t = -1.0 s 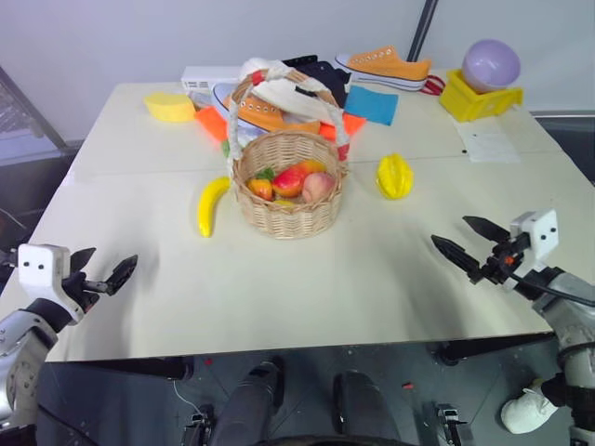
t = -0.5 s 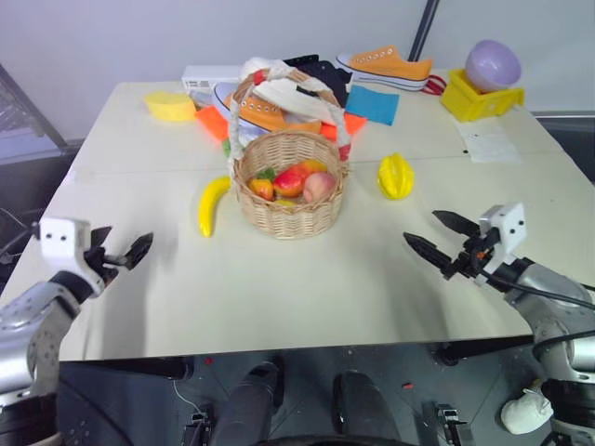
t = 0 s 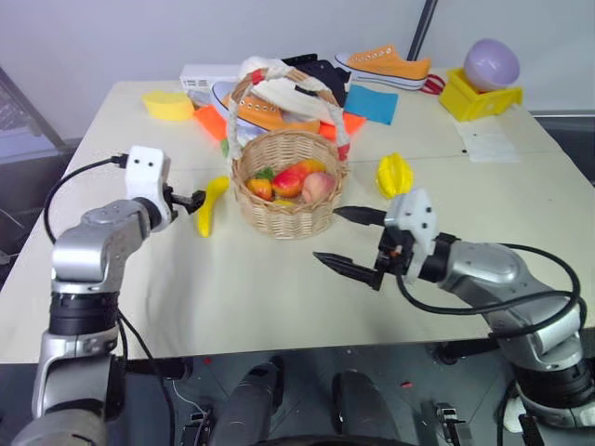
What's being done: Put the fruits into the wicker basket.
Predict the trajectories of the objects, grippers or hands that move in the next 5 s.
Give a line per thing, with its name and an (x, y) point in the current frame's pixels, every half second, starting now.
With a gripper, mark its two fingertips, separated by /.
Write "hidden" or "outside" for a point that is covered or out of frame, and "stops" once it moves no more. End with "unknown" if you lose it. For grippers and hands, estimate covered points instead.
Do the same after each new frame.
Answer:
yellow banana: (208, 203) (208, 203) (234, 178) (261, 154) (281, 149) (272, 167) (271, 168) (270, 168) (271, 168) stops
yellow starfruit: (394, 176) (394, 176) (394, 176) (394, 176) (393, 175) (387, 175) (362, 175) (338, 175) (286, 172) (271, 174) (270, 173)
left gripper: (205, 192)/(171, 190) (222, 212)/(193, 204) (239, 195)/(214, 185) (255, 177)/(236, 165) (284, 165)/(262, 147) (286, 175)/(259, 147) (271, 188)/(245, 160) (255, 201)/(231, 172) (252, 208)/(229, 178) (259, 206)/(235, 175) (267, 207)/(243, 177)
right gripper: (312, 253)/(333, 210) (300, 247)/(322, 203) (317, 237)/(339, 194) (334, 227)/(355, 185) (360, 197)/(387, 172) (377, 171)/(405, 162) (361, 174)/(379, 164) (344, 176)/(353, 166) (310, 169)/(323, 155) (324, 162)/(343, 144) (326, 149)/(345, 143)

